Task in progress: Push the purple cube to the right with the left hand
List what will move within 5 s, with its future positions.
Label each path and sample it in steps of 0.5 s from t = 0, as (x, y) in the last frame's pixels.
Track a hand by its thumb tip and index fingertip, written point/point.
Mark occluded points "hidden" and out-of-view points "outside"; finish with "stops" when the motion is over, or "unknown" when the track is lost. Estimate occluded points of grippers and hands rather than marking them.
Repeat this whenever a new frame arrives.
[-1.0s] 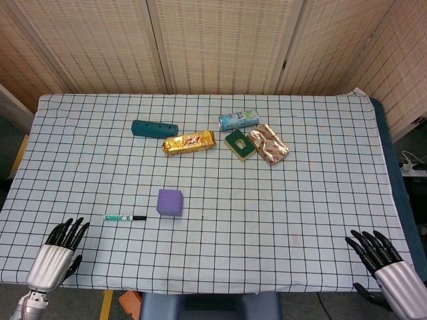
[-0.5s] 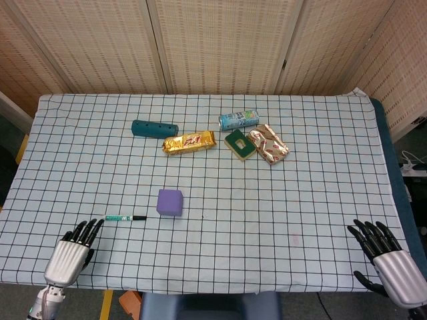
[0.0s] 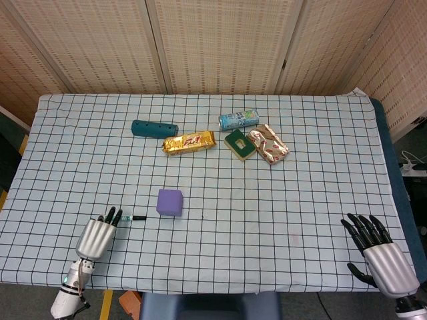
purple cube: (169, 203) (169, 203) (169, 203) (169, 203) (169, 203) (169, 203) (182, 204) (211, 211) (232, 219) (233, 219) (241, 218)
green marker with black cap: (126, 218) (126, 218) (125, 218) (122, 213) (114, 201) (129, 199) (151, 200) (179, 207) (199, 217) (196, 216) (209, 217)
left robot hand: (113, 233)/(121, 210) (120, 223)/(126, 209) (120, 222)/(126, 209) (116, 217)/(123, 206) (108, 206)/(114, 195) (123, 203)/(130, 193) (147, 203)/(153, 193) (176, 211)/(183, 200) (196, 221)/(204, 211) (193, 220)/(201, 211) (207, 221)/(215, 213)
right robot hand: (348, 264)/(342, 220) (351, 263)/(344, 219) (351, 262)/(345, 218) (352, 261)/(346, 217) (351, 259)/(345, 216) (354, 258)/(350, 214) (361, 255)/(360, 210) (372, 253)/(375, 206) (385, 252)/(392, 205) (381, 255)/(387, 207) (380, 256)/(385, 208)

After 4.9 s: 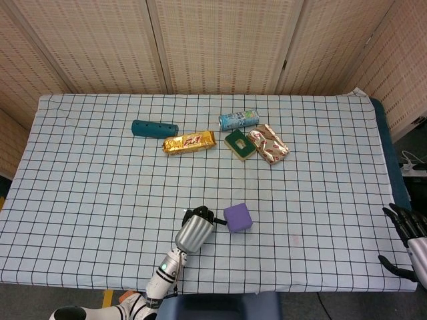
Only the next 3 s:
purple cube: (238, 218) (250, 216) stops
green marker with black cap: (206, 217) (220, 216) (203, 215) (136, 216) (112, 225) (116, 221) (116, 221)
left robot hand: (204, 221)/(212, 213) (218, 220)/(226, 212) (200, 218)/(208, 210) (130, 219)/(137, 209) (105, 229)/(111, 218) (109, 232)/(115, 214) (96, 244)/(101, 213)
right robot hand: (379, 256)/(383, 209) (386, 255)/(394, 206) (383, 253)/(388, 205) (372, 253)/(374, 206) (366, 254)/(368, 207) (372, 256)/(376, 209) (372, 256)/(376, 209)

